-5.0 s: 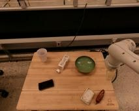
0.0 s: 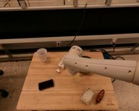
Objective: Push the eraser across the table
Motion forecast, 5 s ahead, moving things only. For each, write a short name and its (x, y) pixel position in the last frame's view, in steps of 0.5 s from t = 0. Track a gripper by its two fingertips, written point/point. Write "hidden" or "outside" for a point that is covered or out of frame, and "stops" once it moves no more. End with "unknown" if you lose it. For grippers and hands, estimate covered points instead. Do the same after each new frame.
robot's right gripper: (76, 81)/(68, 67) (74, 81)/(65, 68) (72, 81)/(64, 69) (68, 79)/(65, 75) (65, 79)/(64, 78) (62, 81)/(62, 80) (60, 81)/(59, 81) (56, 82)/(55, 82) (52, 83)/(51, 82) (46, 83)/(45, 83) (44, 82)/(43, 82)

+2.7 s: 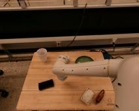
robot's right gripper: (62, 81)/(61, 80) (58, 82)/(58, 81) (55, 83)/(54, 82) (50, 83)/(49, 83) (45, 83)/(44, 83) (43, 82)/(42, 81) (42, 81)/(41, 81) (42, 81)/(41, 80) (42, 81)/(41, 80) (48, 81)/(47, 80) (51, 82)/(50, 82)

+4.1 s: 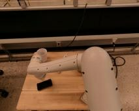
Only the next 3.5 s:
black rectangular eraser: (45, 85) (45, 85) (45, 85) (44, 85) (41, 86) (36, 87) (32, 89) (29, 90)
robot's right gripper: (42, 80)/(41, 80) (49, 81)/(48, 81) (51, 82)/(51, 82) (53, 83)/(52, 82) (49, 84)/(48, 83) (45, 85)/(44, 84) (40, 86)/(39, 85) (37, 87)/(36, 86)

